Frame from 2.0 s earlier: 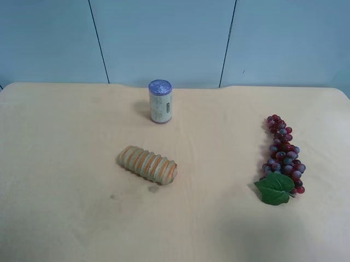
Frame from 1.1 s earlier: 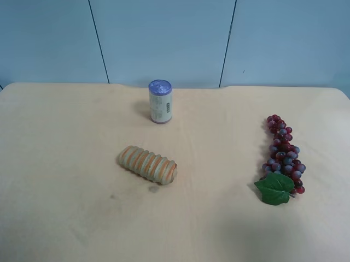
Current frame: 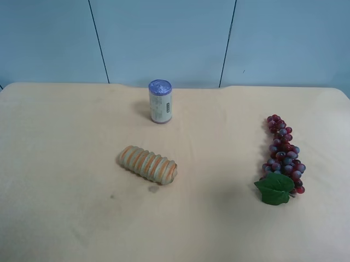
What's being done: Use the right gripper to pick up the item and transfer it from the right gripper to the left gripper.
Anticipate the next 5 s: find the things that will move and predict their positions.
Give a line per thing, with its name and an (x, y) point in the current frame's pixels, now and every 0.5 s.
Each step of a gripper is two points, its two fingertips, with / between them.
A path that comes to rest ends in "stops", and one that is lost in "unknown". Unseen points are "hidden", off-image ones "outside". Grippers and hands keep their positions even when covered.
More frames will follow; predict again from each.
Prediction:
purple grape bunch with green leaf: (282, 162) (282, 162) (282, 162) (282, 162) (282, 162) (282, 162) (282, 163) (281, 163) (277, 155) (248, 126) (203, 114)
right gripper: outside (296, 106)/(349, 109) (262, 125)/(304, 129) (260, 131)/(299, 134) (259, 137)/(294, 139) (262, 141)/(290, 142) (268, 143)/(284, 142) (270, 141)/(279, 140) (266, 128)/(274, 127) (240, 102)/(248, 103) (193, 85)/(201, 87)

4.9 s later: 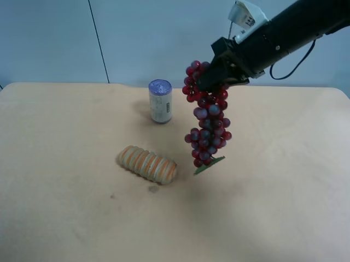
purple grape bunch with green leaf: (207, 115) (191, 109) (175, 102) (161, 96) (156, 89) (151, 81) (147, 78) (142, 78) (137, 79) (131, 79) (130, 80)
left gripper: outside outside outside (81, 108)/(77, 113) (117, 94)/(109, 104) (125, 83)/(123, 94) (130, 77)/(127, 87) (139, 78)/(135, 88) (143, 73)/(139, 84) (148, 68)/(143, 79) (150, 67)/(145, 76)
right gripper: (198, 87)/(205, 88) (179, 79)/(186, 81) (160, 71)/(168, 74) (144, 63)/(151, 66) (138, 52)/(145, 55) (129, 42)/(136, 46) (123, 40)/(131, 44) (123, 40)/(130, 44) (117, 38)/(124, 42) (110, 35)/(118, 40) (109, 33)/(117, 38)

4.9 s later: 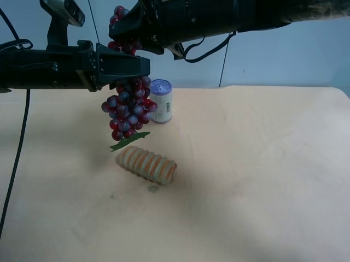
purple grape bunch with green leaf: (129, 80) (133, 81) (135, 88) (135, 91) (136, 94) (135, 98) (135, 101) (134, 105) (129, 107) (117, 108) (106, 109)
left gripper: (150, 67)/(144, 77) (149, 70)/(146, 75) (149, 70)/(146, 75) (149, 72)/(146, 77) (149, 75)/(146, 79) (149, 77)/(146, 82) (149, 80)/(146, 85) (149, 84)/(146, 88) (144, 87)/(141, 90) (132, 90)/(131, 90) (119, 94)/(121, 90)
right gripper: (109, 34)/(116, 38) (110, 31)/(118, 36) (99, 25)/(133, 51) (164, 27)/(192, 38) (229, 29)/(251, 24) (266, 31)/(284, 16) outside outside outside outside outside

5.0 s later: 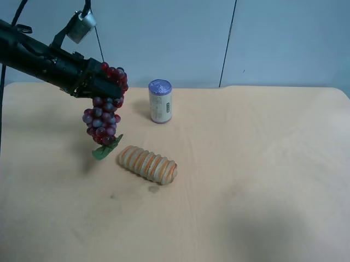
purple grape bunch with green leaf: (106, 109) (68, 125) (62, 133) (64, 140) (62, 138) stops
left gripper: (119, 94)/(121, 90) (69, 111)/(77, 109) (59, 125)/(74, 124) (56, 137)/(82, 138) (34, 121)/(76, 127) (16, 105)/(59, 116) (0, 100)/(39, 111) outside outside outside outside

